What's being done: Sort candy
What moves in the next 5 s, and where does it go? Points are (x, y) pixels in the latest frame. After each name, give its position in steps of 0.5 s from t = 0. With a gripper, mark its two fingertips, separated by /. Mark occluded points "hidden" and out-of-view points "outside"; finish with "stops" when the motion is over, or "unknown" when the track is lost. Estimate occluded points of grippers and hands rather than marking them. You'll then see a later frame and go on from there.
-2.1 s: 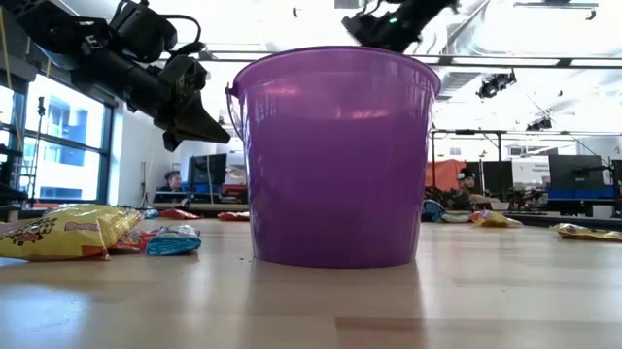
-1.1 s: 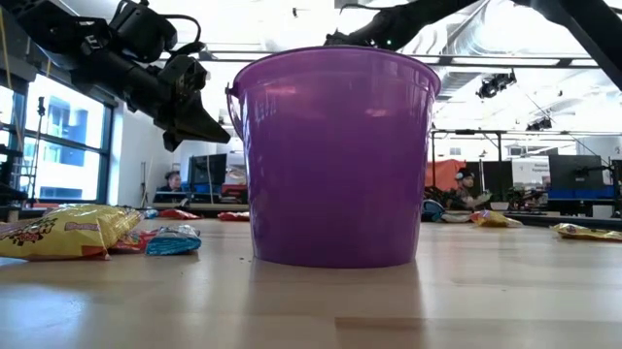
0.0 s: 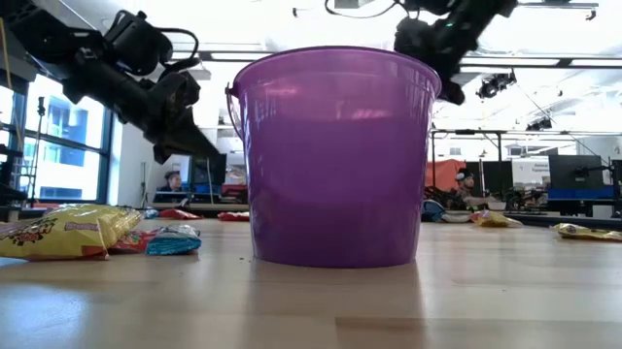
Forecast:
small pale candy packet: (456, 218) (456, 218) (456, 218) (456, 218) (451, 213) (429, 190) hidden hidden hidden hidden hidden
robot's left gripper: (220, 155)/(220, 155) (236, 128)/(236, 128) (240, 119)/(240, 119) stops
robot's right gripper: (399, 111)/(399, 111) (461, 142)/(462, 143) (453, 171)/(470, 174) (440, 208)/(456, 214) (447, 213)/(454, 216) (434, 199)/(434, 199) (408, 140)/(408, 140) (408, 164)/(417, 168) (399, 210)/(418, 215) (402, 220)/(414, 223) (401, 206)/(402, 207)

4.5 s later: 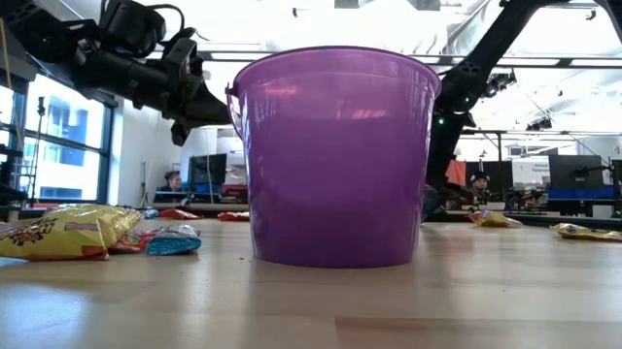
blue snack packet: (420, 206) hidden hidden hidden (356, 30) hidden hidden hidden hidden hidden hidden
robot's right gripper: (402, 220)/(414, 223) (401, 206)/(402, 207) (393, 134)/(394, 134) (385, 37)/(385, 39) outside (323, 63)/(325, 66) (334, 98)/(343, 109) (358, 46)/(372, 67) outside outside outside

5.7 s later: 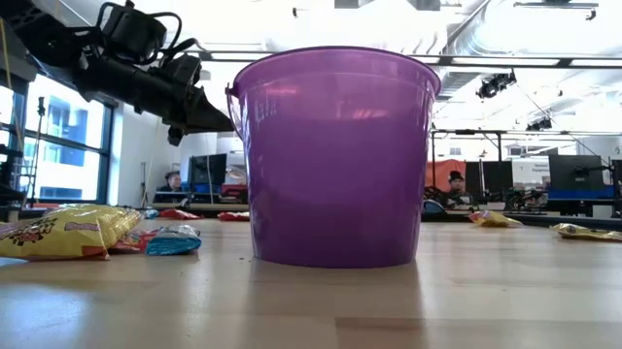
robot's left gripper: (236, 127)/(236, 127) (236, 127)/(236, 127) (236, 127)/(236, 127) (236, 127)/(236, 127) (236, 126)/(236, 126) (236, 127)/(236, 127) (235, 130)/(235, 130) (224, 135)/(224, 135) (188, 188)/(190, 188) (170, 198)/(182, 200) (175, 212)/(188, 217)
robot's right gripper: outside outside (491, 48)/(491, 48) (337, 104)/(338, 104) (310, 140)/(310, 140) (309, 149)/(314, 152) (305, 146)/(316, 153) (335, 106)/(336, 107) (354, 118)/(354, 118) (388, 87)/(388, 87) (391, 82)/(391, 82)

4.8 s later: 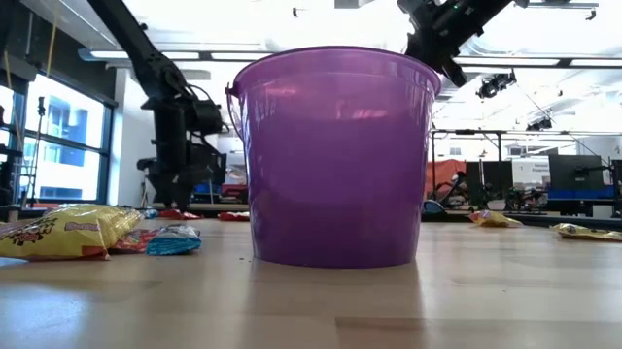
red candy packet: (178, 214) (190, 214) (194, 213) (193, 207) (185, 215) (188, 213) (191, 211) (192, 209) hidden hidden hidden
robot's left gripper: (171, 205)/(183, 210) (181, 213)/(191, 217) (189, 213)/(189, 213) (208, 162)/(208, 162) (206, 160)/(211, 159) (189, 211)/(207, 210) (190, 219)/(201, 220) (213, 192)/(214, 192) (288, 106)/(288, 106) (318, 135)/(318, 135) (319, 147)/(322, 145)

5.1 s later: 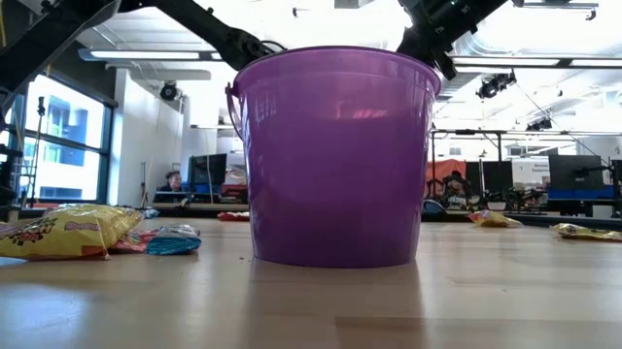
light blue and silver packet: (148, 213) (148, 213) (148, 213) (148, 213) (148, 213) (148, 213) (153, 212) (183, 189) (252, 89) (312, 8) (330, 3)
robot's left gripper: (318, 148)/(322, 145) (283, 126)/(283, 126) (159, 170)/(164, 169) (165, 180)/(180, 177) (147, 194)/(164, 196) (141, 213)/(158, 216) (148, 214)/(157, 216) (179, 203)/(180, 203) (233, 115)/(233, 115) outside (271, 19)/(271, 18)
robot's right gripper: (384, 73)/(384, 73) (383, 72)/(383, 72) (383, 72)/(383, 72) (380, 66)/(380, 66) (392, 61)/(392, 61) (398, 60)/(398, 60) stops

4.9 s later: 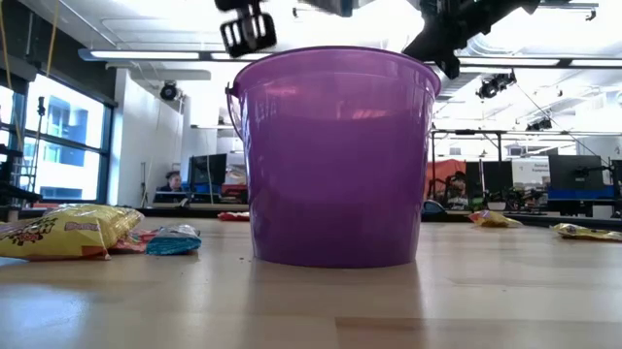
robot's left gripper: outside (287, 72)/(287, 70) (289, 75)/(290, 55) (291, 11)/(291, 8) (280, 51)/(280, 51) (231, 77)/(231, 77) (199, 104)/(199, 104) (197, 109)/(197, 109) (190, 113)/(190, 113) (160, 154)/(161, 154) (143, 190)/(147, 186)
robot's right gripper: (399, 61)/(399, 61) (399, 62)/(399, 62) (399, 63)/(399, 63) (449, 125)/(449, 125) (470, 196)/(481, 195) (478, 221)/(482, 220) (405, 159)/(405, 159) (330, 100)/(330, 100) (281, 135)/(282, 135) (274, 113)/(285, 125) (302, 75)/(311, 86)

